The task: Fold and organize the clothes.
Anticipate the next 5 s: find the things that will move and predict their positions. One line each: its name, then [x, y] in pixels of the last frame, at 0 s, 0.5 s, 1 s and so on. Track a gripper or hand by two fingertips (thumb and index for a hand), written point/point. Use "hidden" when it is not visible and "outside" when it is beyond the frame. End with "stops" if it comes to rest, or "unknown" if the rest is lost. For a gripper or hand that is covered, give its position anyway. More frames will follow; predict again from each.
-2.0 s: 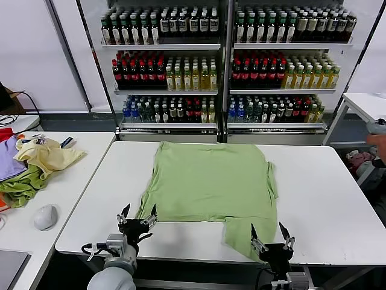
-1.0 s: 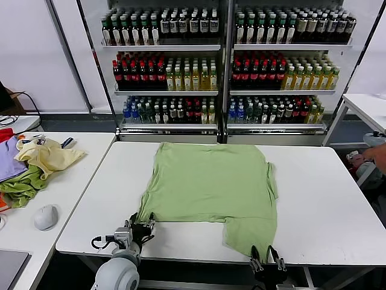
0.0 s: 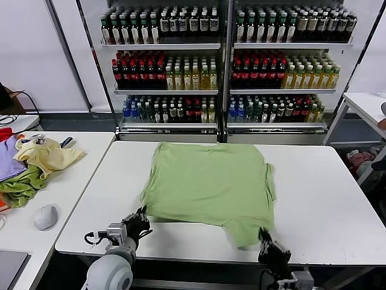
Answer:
light green polo shirt: [211, 187] [211, 178] [210, 173] [210, 172] [209, 172] [209, 172] [209, 172] [210, 174] [212, 183] [213, 198] [213, 205]
human hand: [385, 112]/[378, 124] [385, 106]/[365, 122] [382, 105]/[358, 123] [383, 105]/[357, 123] [381, 107]/[357, 125] [376, 108]/[357, 128] [372, 110]/[357, 131] [378, 112]/[363, 135] [384, 129]/[375, 145] outside [384, 91]/[361, 114]
robot's left gripper: [144, 205]/[145, 205] [148, 189]/[150, 189] [150, 181]/[151, 181] [149, 179]/[153, 180] [137, 183]/[154, 183] [138, 187]/[158, 187] [145, 189]/[153, 190] [151, 193]/[153, 193] [147, 204]/[149, 204] [138, 226]/[143, 226] [119, 218]/[140, 218]
robot's right gripper: [267, 216]/[265, 216] [268, 186]/[266, 186] [258, 168]/[256, 168] [256, 169]/[251, 169] [272, 179]/[254, 181] [277, 194]/[255, 195] [269, 197]/[259, 198] [267, 200]/[265, 200] [276, 209]/[274, 209] [283, 226]/[276, 226] [292, 204]/[270, 206]

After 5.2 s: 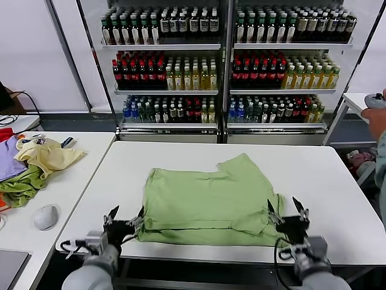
light green polo shirt: [213, 205] [213, 205] [213, 205] [213, 206] [213, 206] [213, 208] [213, 211] [212, 219] [212, 219] [212, 219] [204, 218]
human hand: [384, 91]/[361, 114] [372, 92]/[353, 116] [360, 94]/[345, 118] [364, 93]/[351, 118] [369, 93]/[357, 118] [374, 95]/[364, 121] [379, 98]/[371, 125] [385, 110]/[369, 129] [385, 121]/[370, 137] [382, 129]/[367, 150] [369, 118]/[351, 142]
robot's left gripper: [118, 207]/[143, 207] [136, 177]/[158, 178] [143, 169]/[163, 169] [150, 173]/[162, 172] [157, 175]/[158, 175] [156, 171]/[157, 171] [150, 179]/[151, 179] [148, 197]/[150, 197] [137, 200]/[152, 200] [134, 213]/[157, 211] [139, 216]/[147, 216]
robot's right gripper: [287, 190]/[262, 193] [266, 160]/[245, 163] [257, 153]/[238, 155] [249, 162]/[239, 163] [246, 162]/[244, 162] [255, 154]/[253, 153] [268, 168]/[267, 168] [270, 195]/[267, 195] [284, 205]/[267, 205] [290, 210]/[265, 210] [290, 209]/[265, 209]

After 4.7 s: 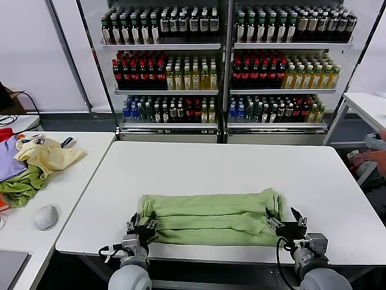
light green polo shirt: [212, 219] [198, 217] [178, 213] [170, 210] [185, 210] [189, 212] [189, 213] [189, 213] [190, 213] [182, 210] [178, 205]
human hand: [381, 131]/[366, 155] [361, 110]/[341, 134] outside outside outside [385, 109]/[375, 122] [385, 120]/[373, 134] [384, 125]/[371, 147] [372, 127]/[370, 149] [347, 118]/[351, 131] outside
robot's left gripper: [136, 216]/[153, 214] [137, 216]/[140, 215] [93, 194]/[95, 193] [143, 180]/[145, 180] [194, 185]/[197, 184] [205, 193]/[220, 191] [149, 195]/[171, 192] [149, 204]/[171, 204] [158, 210]/[168, 209] [157, 203]/[159, 203] [104, 178]/[105, 177]
robot's right gripper: [290, 209]/[265, 210] [290, 207]/[265, 207] [288, 204]/[263, 205] [289, 205]/[264, 206] [288, 203]/[263, 203] [288, 200]/[263, 201] [286, 200]/[262, 201] [288, 201]/[263, 202] [289, 200]/[264, 201] [289, 200]/[263, 201] [286, 197]/[261, 198]

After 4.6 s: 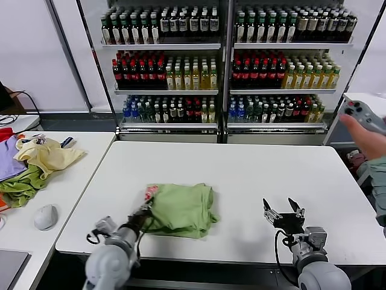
light green polo shirt: [180, 210] [178, 204] [176, 198] [184, 197] [200, 199] [201, 198] [204, 193] [221, 184] [226, 184] stops
human hand: [341, 116]/[346, 127] outside outside outside outside [385, 115]/[382, 125] outside outside outside outside outside
robot's left gripper: [152, 200]/[153, 199] [95, 171]/[96, 170] [152, 175]/[154, 174] [216, 188]/[222, 189] [205, 176]/[224, 177] [140, 184]/[164, 180] [122, 195]/[148, 190] [124, 197]/[150, 193] [128, 197]/[154, 195] [134, 199]/[161, 198] [136, 202]/[163, 201]
robot's right gripper: [288, 200]/[263, 201] [285, 197]/[260, 197] [288, 196]/[263, 197] [290, 193]/[264, 194] [270, 188]/[246, 190] [239, 193]/[218, 194] [234, 190]/[226, 190] [251, 172]/[246, 173] [272, 173]/[253, 175] [292, 187]/[265, 189] [296, 191]/[267, 194]

